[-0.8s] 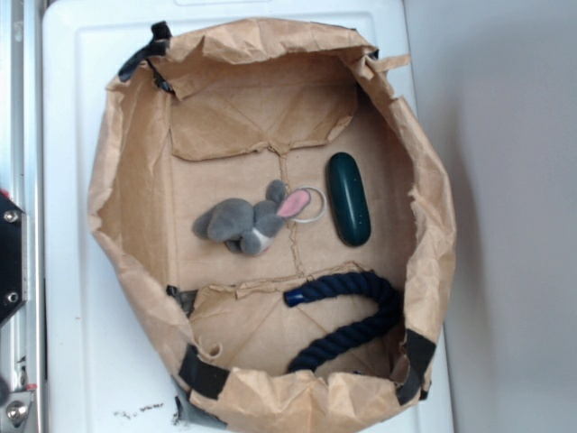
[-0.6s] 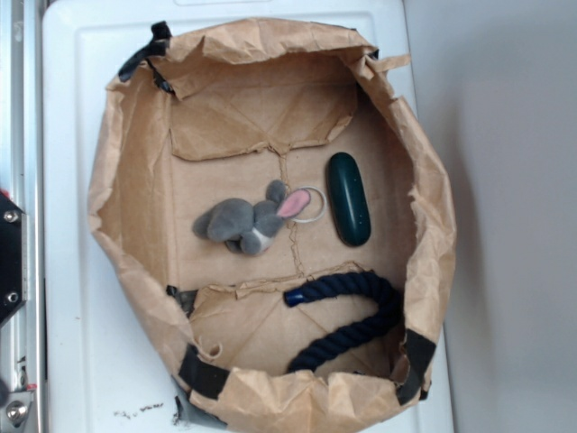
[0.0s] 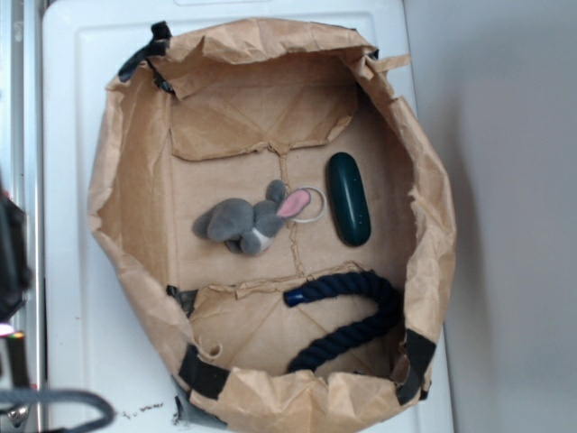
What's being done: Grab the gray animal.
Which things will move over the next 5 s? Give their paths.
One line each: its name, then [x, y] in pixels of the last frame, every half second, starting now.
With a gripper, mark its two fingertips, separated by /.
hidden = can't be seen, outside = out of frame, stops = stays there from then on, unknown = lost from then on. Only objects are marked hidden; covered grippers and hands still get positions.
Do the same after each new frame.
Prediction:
black robot gripper: outside outside [151, 151]/[151, 269] [178, 138]/[176, 256] [214, 160]/[209, 275] [250, 174]/[242, 273] [254, 194]/[242, 271] [260, 196]/[245, 259] [266, 213]/[257, 248] [275, 218]/[272, 237] [276, 183]/[273, 238]

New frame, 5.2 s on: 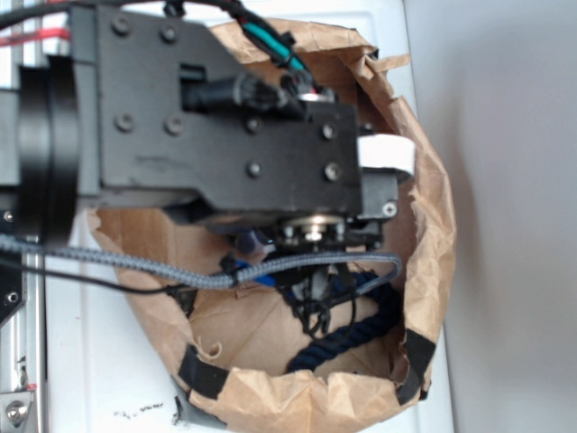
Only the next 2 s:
black robot gripper: [275, 167]/[272, 239] [269, 176]/[262, 252] [267, 196]/[257, 251] [265, 208]/[258, 241] [275, 204]/[266, 245]

